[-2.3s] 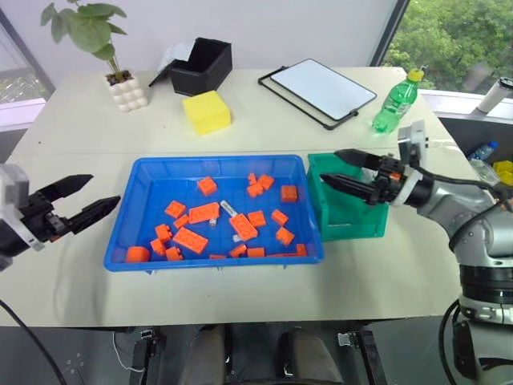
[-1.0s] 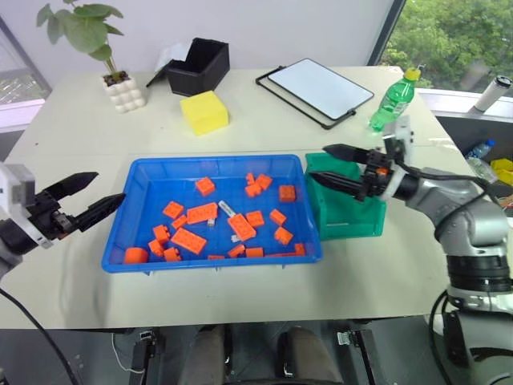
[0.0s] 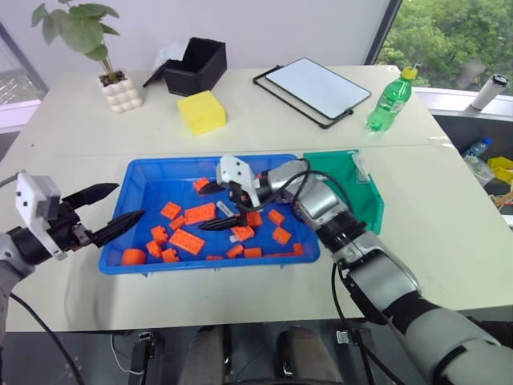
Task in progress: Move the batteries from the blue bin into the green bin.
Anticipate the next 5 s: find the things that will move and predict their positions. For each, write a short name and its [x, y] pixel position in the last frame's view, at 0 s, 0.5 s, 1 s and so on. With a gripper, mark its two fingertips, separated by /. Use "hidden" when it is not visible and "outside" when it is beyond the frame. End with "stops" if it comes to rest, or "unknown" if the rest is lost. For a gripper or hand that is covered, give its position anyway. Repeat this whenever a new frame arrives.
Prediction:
long orange brick: [200, 213] [197, 214] [196, 215] [192, 217] [180, 231] [167, 254] [172, 258] [178, 261] [182, 263] stops
left gripper: [119, 184]/[145, 211] [118, 183]/[146, 208] [117, 180]/[147, 204] [114, 177]/[145, 201] [113, 176]/[144, 201] [115, 177]/[146, 201] [119, 176]/[149, 198] [123, 174]/[153, 195] [126, 174]/[155, 195] [124, 178]/[155, 199] [123, 179]/[154, 200]
right gripper: [198, 192]/[198, 227] [196, 195]/[196, 229] [195, 199]/[194, 232] [193, 204]/[193, 229] [182, 220]/[182, 240] [167, 238]/[171, 263] [176, 221]/[180, 251] [186, 203]/[189, 239] [189, 192]/[192, 230] [195, 200]/[196, 236] [199, 203]/[199, 238]

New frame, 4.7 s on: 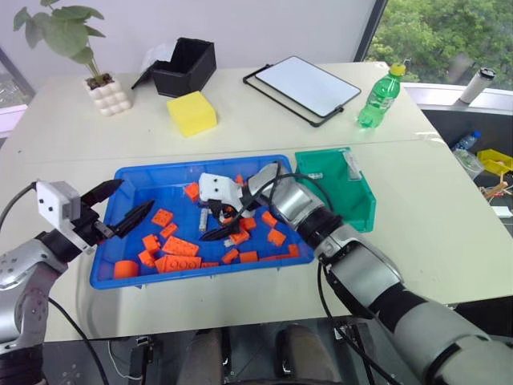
white battery: [204, 219] [204, 219] [204, 219] [200, 160] [293, 161] [334, 176] [334, 195] [333, 195] hidden hidden [335, 195]
left gripper: [123, 180]/[155, 201] [123, 178]/[154, 199] [122, 177]/[153, 198] [133, 176]/[159, 204] [168, 152]/[187, 183] [193, 150]/[206, 182] [193, 156]/[207, 187] [178, 165]/[194, 196] [164, 174]/[184, 203] [161, 175]/[182, 205] [158, 176]/[181, 206]
right gripper: [199, 203]/[199, 239] [199, 204]/[199, 237] [201, 209]/[200, 230] [193, 148]/[193, 174] [290, 149]/[282, 171] [338, 157]/[324, 181] [335, 148]/[316, 176] [284, 144]/[264, 171] [234, 181]/[218, 205] [229, 193]/[219, 210] [225, 205]/[219, 214]

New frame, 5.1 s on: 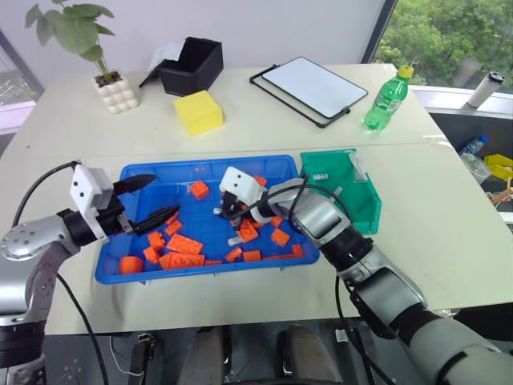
white battery: [224, 213] [266, 177] [309, 159] [331, 183] [328, 201] hidden [327, 201] [326, 201] [326, 201] hidden hidden
long orange brick: [244, 228] [245, 228] [246, 228] [246, 227] [248, 226] [248, 226] [248, 226] [248, 226] [236, 227] [228, 207] [227, 204]
left gripper: [157, 176]/[180, 206] [168, 162]/[190, 191] [177, 152]/[196, 179] [178, 150]/[196, 175] [177, 149]/[195, 174] [177, 149]/[195, 174] [176, 155]/[196, 180] [176, 156]/[196, 180] [167, 153]/[189, 176] stops
right gripper: [224, 208]/[220, 215] [263, 172]/[260, 179] [306, 154]/[302, 162] [333, 170]/[322, 179] [333, 160]/[304, 177] [283, 181]/[263, 205] [252, 202]/[235, 229] [254, 213]/[239, 241] [248, 221]/[242, 236] [238, 199]/[230, 213] [244, 187]/[231, 214]

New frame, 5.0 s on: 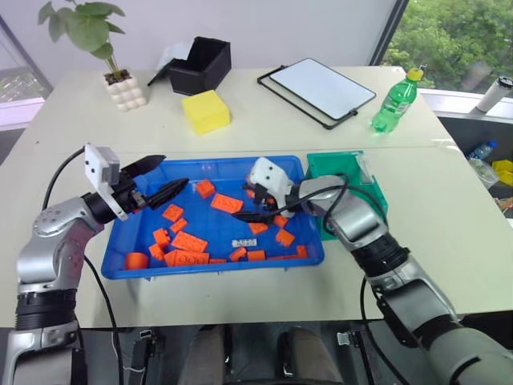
white battery: [244, 243] [242, 243] [244, 241] [244, 238] [244, 237] [248, 240] [258, 243] [255, 238] [250, 234] [260, 197] [297, 166]
left gripper: [166, 156]/[189, 179] [164, 156]/[188, 179] [161, 155]/[185, 178] [159, 157]/[184, 179] [158, 156]/[184, 177] [157, 155]/[182, 176] [155, 154]/[181, 175] [155, 153]/[180, 174] [154, 153]/[180, 173] [161, 147]/[185, 171] [186, 145]/[206, 172]
right gripper: [244, 187]/[231, 214] [250, 209]/[247, 242] [242, 221]/[245, 255] [239, 216]/[242, 247] [235, 228]/[238, 247] [238, 234]/[239, 245] [240, 224]/[245, 257] [241, 217]/[250, 251] [243, 223]/[248, 242] [257, 192]/[256, 202] [296, 161]/[293, 171]

